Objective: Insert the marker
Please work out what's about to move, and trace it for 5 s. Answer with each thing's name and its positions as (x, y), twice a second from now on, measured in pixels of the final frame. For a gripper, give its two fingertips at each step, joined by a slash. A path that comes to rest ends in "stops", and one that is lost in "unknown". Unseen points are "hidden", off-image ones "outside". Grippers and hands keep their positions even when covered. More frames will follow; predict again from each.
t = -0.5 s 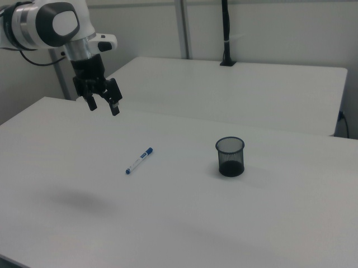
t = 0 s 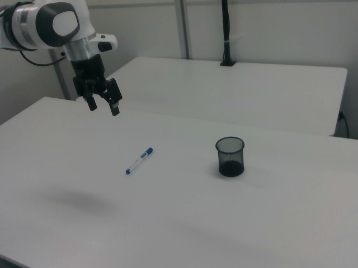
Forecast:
blue and white marker: (139, 161) (139, 161) (139, 161) (139, 161) (139, 161) (140, 157) (145, 152) (180, 135) (210, 121) (228, 115) (230, 127)
gripper: (116, 114)/(96, 110) (120, 116)/(100, 112) (139, 124)/(119, 120) (153, 144)/(134, 138) (151, 152)/(139, 149) (149, 153)/(144, 152) (155, 144)/(152, 144) (192, 126)/(189, 125) (223, 106)/(220, 105) (240, 100)/(236, 98) (249, 110)/(245, 109)

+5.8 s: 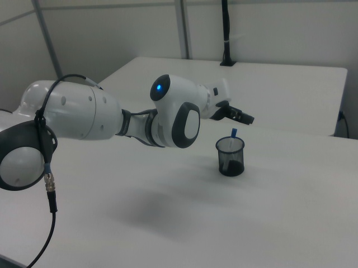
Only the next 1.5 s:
gripper: (252, 120)/(237, 113) (224, 117)/(206, 110) (177, 108)/(160, 103) (137, 110)/(117, 107)

